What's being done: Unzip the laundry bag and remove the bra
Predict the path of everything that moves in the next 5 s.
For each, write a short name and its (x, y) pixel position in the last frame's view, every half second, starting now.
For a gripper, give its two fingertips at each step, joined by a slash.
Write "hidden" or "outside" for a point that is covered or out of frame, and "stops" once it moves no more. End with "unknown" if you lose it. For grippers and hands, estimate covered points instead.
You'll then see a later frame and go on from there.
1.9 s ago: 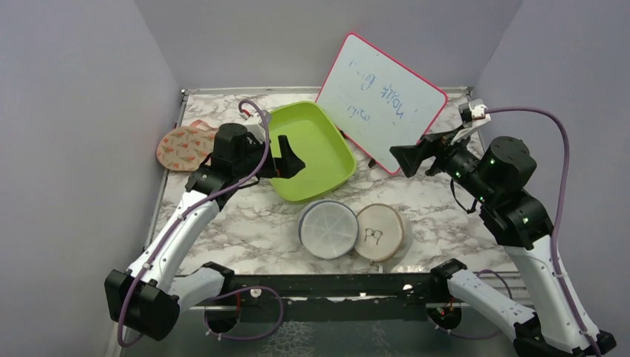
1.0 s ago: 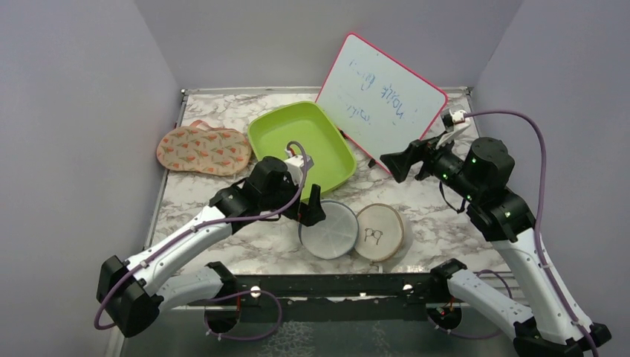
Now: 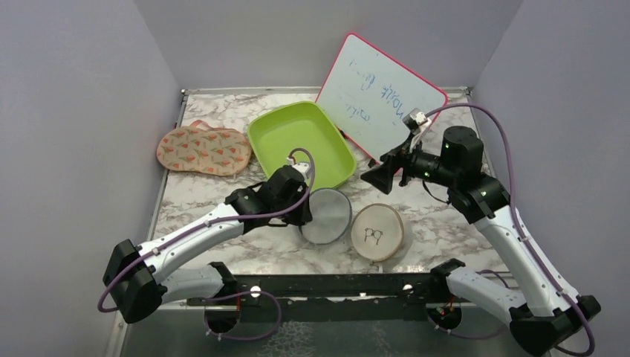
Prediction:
robot's left gripper: (308, 216)/(311, 217) (306, 222)/(308, 222) (310, 221)/(311, 220) (284, 205)/(309, 201) (302, 203)/(317, 228) (323, 222)/(322, 241) (318, 215)/(318, 219) (319, 221)/(319, 224) (315, 206)/(316, 209) (322, 205)/(323, 208) (323, 206)/(324, 209)
robot's right gripper: (362, 175)/(379, 158) (351, 205)/(362, 196) (335, 218)/(337, 217) (328, 207)/(329, 207) (332, 208)/(333, 208) (328, 206)/(329, 206) (329, 205)/(330, 206) (337, 191)/(349, 187) (353, 209)/(357, 194) (333, 221)/(335, 216) (323, 211)/(326, 208)

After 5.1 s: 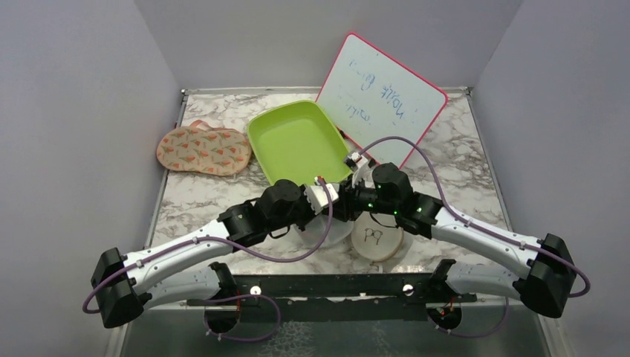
white mesh laundry bag with grey zipper: (326, 215) (326, 215) (327, 216) (327, 217) (326, 226) (323, 232) stops
robot's left gripper: (322, 206)/(324, 208) (323, 204)/(325, 207) (325, 204)/(326, 207) (325, 206)/(326, 208) (321, 214)/(322, 218) (334, 203)/(345, 225) (327, 215)/(338, 226) (335, 222)/(342, 227) (331, 222)/(333, 224) (325, 224)/(326, 226) (326, 224)/(327, 226)
robot's right gripper: (323, 209)/(326, 206) (322, 208)/(328, 203) (329, 203)/(330, 202) (336, 201)/(337, 200) (343, 201)/(344, 200) (338, 202)/(338, 201) (338, 203)/(338, 202) (337, 203)/(338, 202) (336, 204)/(336, 203) (345, 202)/(347, 199) (348, 231)/(347, 226)

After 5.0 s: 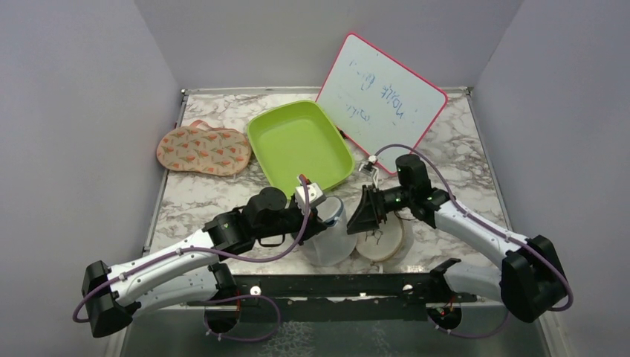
robot's left gripper: (326, 224)/(327, 226) (327, 224)/(328, 227) (329, 226)/(330, 228) (329, 226)/(330, 228) (326, 226)/(327, 228) (321, 227)/(322, 230) (325, 212)/(338, 229) (327, 218)/(332, 223) (319, 221)/(320, 224) (319, 227)/(321, 232) (329, 211)/(343, 229)
robot's right gripper: (347, 230)/(347, 226) (344, 227)/(341, 224) (342, 225)/(339, 224) (337, 226)/(337, 226) (336, 212)/(337, 212) (342, 203)/(342, 202) (337, 206)/(337, 205) (337, 208)/(338, 207) (338, 205)/(338, 205) stops

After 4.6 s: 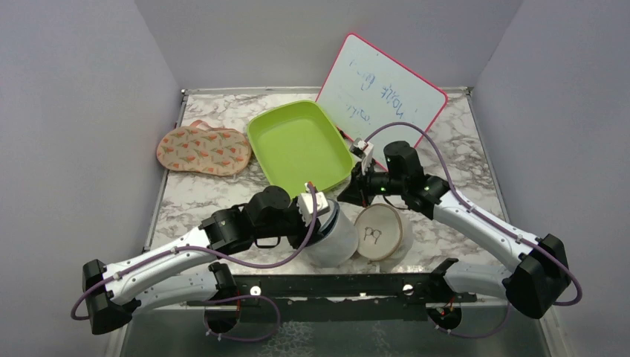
navy blue bra: (322, 225) hidden hidden (321, 226) (321, 232) hidden hidden hidden (327, 243) stops
robot's left gripper: (318, 224)/(323, 235) (331, 212)/(345, 229) (329, 217)/(333, 222) (322, 218)/(323, 221) (317, 217)/(326, 233) (334, 211)/(350, 227) (326, 221)/(335, 228) (328, 225)/(331, 227) (333, 225)/(335, 228) (335, 215)/(337, 218) (333, 207)/(334, 210)
robot's right gripper: (338, 198)/(338, 197) (338, 202)/(338, 201) (338, 202)/(339, 202) (334, 198)/(335, 198) (333, 195)/(333, 195) (334, 199)/(334, 199) (334, 200)/(335, 199) (330, 199)/(331, 198) (324, 199)/(325, 199) (313, 205)/(313, 205) (311, 207)/(311, 207)

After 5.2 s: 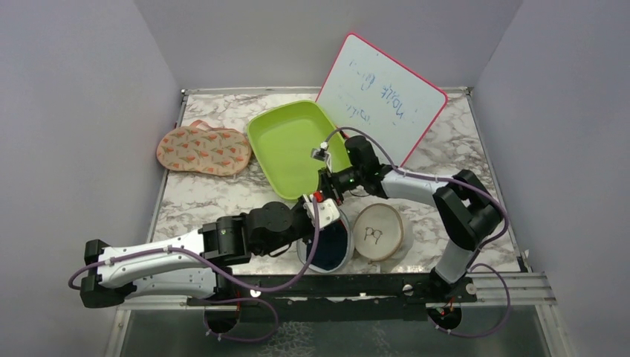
navy blue bra: (328, 245) (329, 241) (328, 233) (330, 230) (333, 233) (332, 235) (332, 238) (326, 232) (321, 207) (309, 172) (284, 132)
robot's left gripper: (332, 209)/(333, 212) (325, 202)/(327, 204) (312, 188)/(314, 189) (294, 190)/(297, 190) (290, 192)/(292, 192) (290, 193)/(292, 192) (287, 194)/(290, 194) stops
robot's right gripper: (309, 212)/(309, 212) (322, 198)/(335, 191) (340, 203)/(359, 194) (325, 223)/(332, 212) (328, 226)/(340, 216) (328, 229)/(334, 223) (330, 225)/(331, 225) (328, 218)/(329, 217) (325, 194)/(326, 193) (325, 147)/(325, 146) (288, 113)/(289, 112)

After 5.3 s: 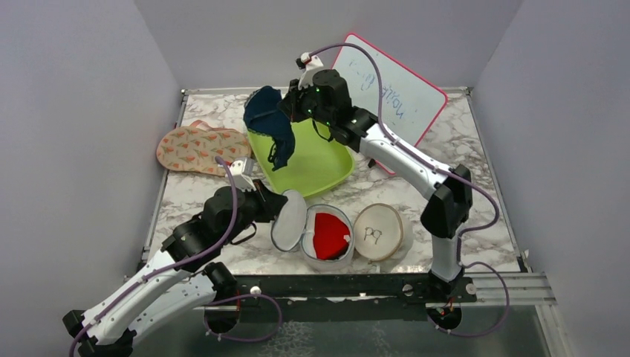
navy blue bra: (269, 122) (298, 149) (308, 149) stops
robot's left gripper: (284, 197)/(286, 197) (284, 197)/(286, 197) (287, 195)/(289, 195) (293, 202)/(295, 202) stops
robot's right gripper: (279, 104)/(280, 104) (294, 145)/(315, 138) (329, 172)/(350, 160) (331, 213)/(338, 205) (322, 236)/(326, 228) (331, 236)/(340, 226) (328, 235)/(346, 219) (328, 242)/(342, 230) (329, 230)/(332, 228) (326, 232)/(328, 231) (333, 230)/(335, 228)

